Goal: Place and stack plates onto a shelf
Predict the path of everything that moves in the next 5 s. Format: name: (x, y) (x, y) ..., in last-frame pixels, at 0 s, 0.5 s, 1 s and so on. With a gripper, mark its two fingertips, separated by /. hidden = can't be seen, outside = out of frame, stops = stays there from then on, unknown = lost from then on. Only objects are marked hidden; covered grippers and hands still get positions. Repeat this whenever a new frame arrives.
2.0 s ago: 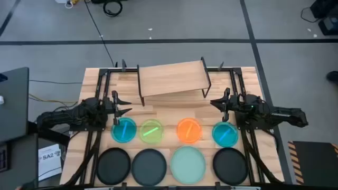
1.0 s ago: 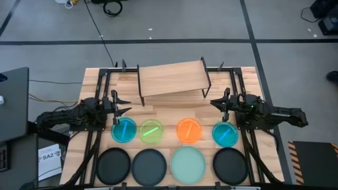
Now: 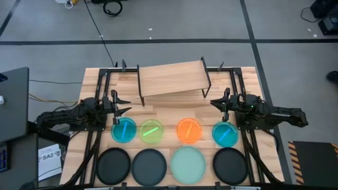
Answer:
robot's right gripper: (210, 102)/(210, 101) (210, 102)/(210, 101) (210, 101)/(210, 98) (210, 103)/(211, 96) (212, 101)/(212, 94) (209, 105)/(210, 97) (210, 114)/(210, 106) (208, 121)/(207, 113) (212, 128)/(209, 120) (215, 131)/(211, 124) (215, 130)/(212, 125)

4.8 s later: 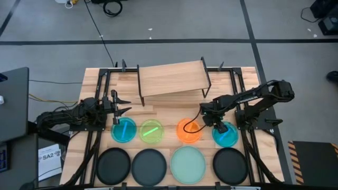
small translucent blue plate: (225, 135) (225, 135) (224, 137) (222, 137) (220, 131) (210, 113) (200, 94) (190, 75) (190, 73) stops
robot's right gripper: (215, 129)/(212, 124) (215, 130)/(213, 127) (214, 129)/(214, 129) (213, 127)/(213, 127) (212, 121)/(212, 121) (210, 111)/(210, 111) (201, 88)/(201, 88) (195, 62)/(195, 62) stops

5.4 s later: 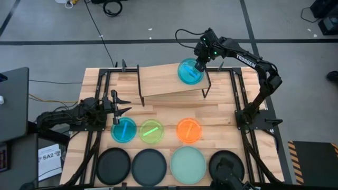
robot's left gripper: (131, 102)/(132, 107) (131, 102)/(132, 107) (131, 102)/(132, 107) (131, 102)/(132, 107) (129, 101)/(130, 106) (133, 106)/(132, 112) (146, 120)/(144, 126) (156, 136)/(154, 141) (149, 143)/(148, 148) (140, 147)/(140, 152) (139, 149)/(140, 154)
robot's right gripper: (196, 62)/(196, 61) (195, 62)/(196, 60) (195, 63)/(197, 59) (195, 64)/(197, 59) (194, 63)/(197, 59) (194, 63)/(197, 59) (194, 64)/(197, 59) (198, 79)/(199, 72) (202, 104)/(202, 98) (196, 123)/(195, 116) (196, 127)/(194, 120)

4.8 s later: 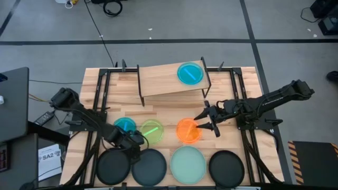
large slate blue plate: (149, 167) (149, 167) (149, 168) (149, 169) (152, 160) (156, 149) (162, 123) (163, 87) (160, 73) stops
robot's left gripper: (139, 149)/(140, 153) (140, 150)/(141, 154) (141, 151)/(142, 155) (143, 153)/(143, 154) (143, 154)/(143, 154) (144, 147)/(144, 147) (151, 112)/(151, 113) (150, 83)/(151, 83) (145, 72)/(145, 72) (146, 74)/(147, 74) (145, 75)/(146, 75)

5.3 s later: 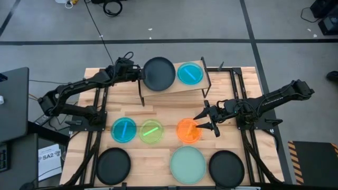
robot's left gripper: (144, 74)/(145, 74) (143, 73)/(144, 73) (142, 73)/(144, 72) (142, 72)/(144, 71) (143, 70)/(145, 69) (147, 65)/(149, 66) (153, 80)/(154, 82) (155, 109)/(155, 112) (143, 119)/(144, 122) (140, 121)/(142, 124) (140, 120)/(142, 123)

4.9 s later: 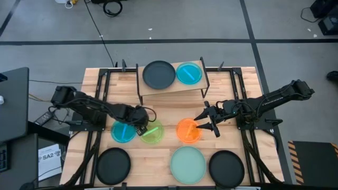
small translucent green plate: (151, 131) (151, 131) (151, 131) (150, 131) (153, 130) (156, 128) (160, 125) (164, 121) (167, 118) stops
robot's left gripper: (140, 120)/(142, 123) (142, 121)/(144, 123) (143, 122)/(145, 124) (143, 124)/(144, 125) (144, 124)/(144, 124) (146, 121)/(146, 121) (152, 115)/(152, 115) (155, 111)/(155, 111) stops
robot's right gripper: (196, 127)/(194, 120) (196, 127)/(194, 121) (195, 128)/(194, 121) (195, 128)/(193, 121) (195, 128)/(193, 121) (191, 118)/(192, 111) (189, 115)/(190, 108) (183, 112)/(185, 107) (179, 116)/(181, 111) (178, 117)/(180, 113) (179, 116)/(179, 114)

